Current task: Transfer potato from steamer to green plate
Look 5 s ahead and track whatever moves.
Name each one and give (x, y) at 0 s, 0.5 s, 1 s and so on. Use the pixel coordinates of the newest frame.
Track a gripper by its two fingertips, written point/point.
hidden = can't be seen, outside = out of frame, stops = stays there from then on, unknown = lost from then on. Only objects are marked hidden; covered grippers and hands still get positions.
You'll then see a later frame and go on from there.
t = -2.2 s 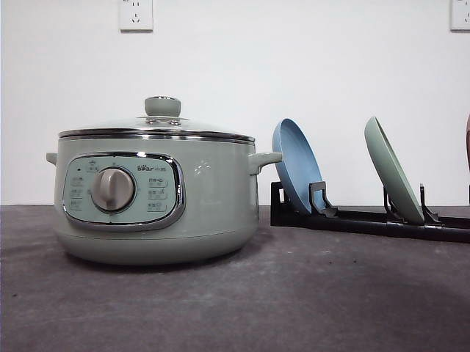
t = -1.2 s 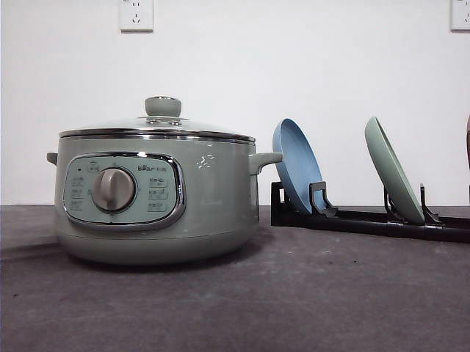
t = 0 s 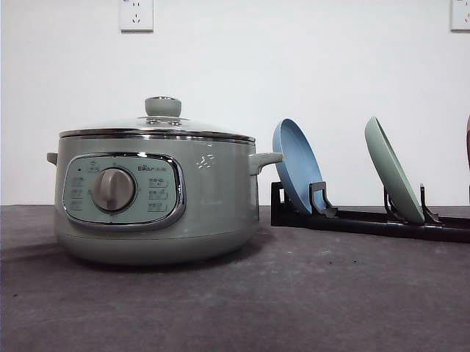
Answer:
green plate: (394, 172) (394, 172) (394, 172) (394, 172) (394, 172) (394, 172) (394, 172) (394, 172) (395, 161) (393, 72) (439, 35)
robot's right gripper: outside outside outside (361, 21)/(398, 49) (353, 78)/(386, 101) (353, 109)/(377, 125) (353, 111)/(371, 124) (358, 121)/(364, 126) (364, 120)/(364, 120) outside outside

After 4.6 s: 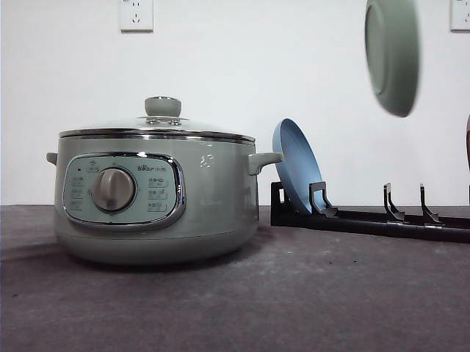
green plate: (392, 54) (443, 31) (445, 65) (424, 181) (400, 249) (400, 291) stops
robot's left gripper: outside outside outside outside outside outside outside outside outside outside (138, 64)/(182, 41)
robot's right gripper: outside outside outside (430, 158)/(430, 158) (366, 257)/(366, 257) (330, 330)/(356, 304) (290, 194)/(336, 201) (411, 31)/(464, 62) outside outside outside

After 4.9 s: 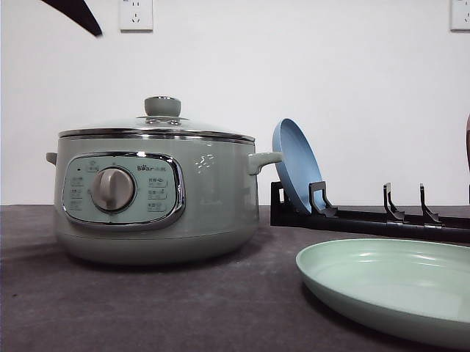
glass steamer lid: (158, 124) (158, 124) (158, 124) (158, 124) (158, 124) (158, 124) (156, 90) (137, 80) (108, 77) (56, 82) (48, 82)
robot's left gripper: (133, 48)/(176, 18) (169, 105)/(210, 92) (172, 122)/(212, 111) (171, 123)/(210, 113) (182, 129)/(206, 124) (191, 126)/(191, 126) (186, 97)/(186, 97) (184, 62)/(184, 62) (136, 72)/(136, 72) (68, 77)/(68, 77) (60, 77)/(60, 77)

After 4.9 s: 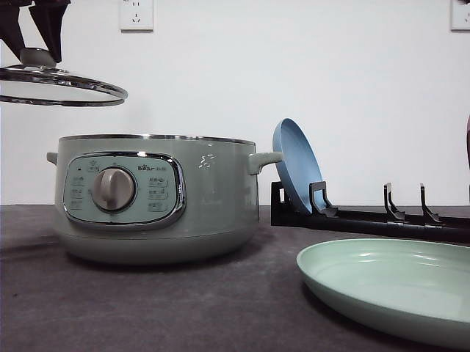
brown potato: hidden hidden hidden hidden hidden hidden hidden hidden hidden (436, 50) (432, 163)
robot's right gripper: outside outside/(287, 31) (156, 56)/(190, 79) (134, 131)/(166, 141) (124, 166)/(156, 171) (126, 186)/(152, 188) (135, 190)/(150, 191) (142, 125)/(157, 129) outside outside (410, 136)/(435, 142)

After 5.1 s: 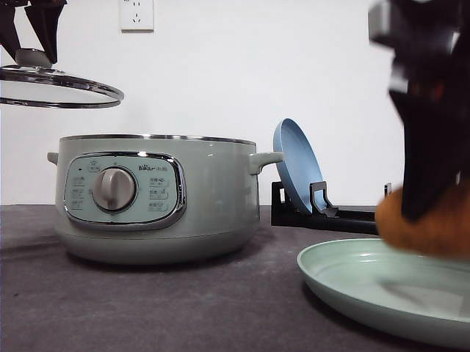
glass steamer lid: (46, 83) (46, 83) (46, 83) (46, 83) (47, 83) (58, 83) (88, 81) (150, 94) (155, 112) (152, 117) (154, 119)
brown potato: (430, 219) (427, 256) (425, 267) stops
robot's left gripper: (56, 78)/(56, 78) (56, 78)/(56, 78) (56, 78)/(56, 78) (56, 78)/(56, 78) (55, 79)/(55, 79) (59, 79)/(59, 79) (117, 75)/(117, 75) (183, 88)/(183, 88) (189, 108)/(189, 108) (187, 114)/(187, 114) (187, 119)/(187, 119)
robot's right gripper: (404, 209)/(431, 213) (403, 256)/(430, 260) (384, 260)/(428, 266) (366, 96)/(413, 113) outside outside outside stops

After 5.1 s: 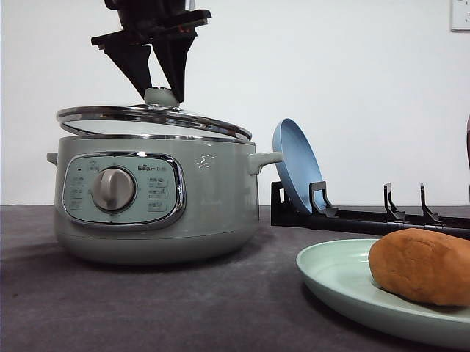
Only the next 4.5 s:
robot's left gripper: (188, 118)/(188, 118) (189, 123)/(189, 123) (191, 129)/(191, 129) (191, 129)/(191, 129) (172, 133)/(214, 125) (146, 22)/(191, 4) outside outside outside outside

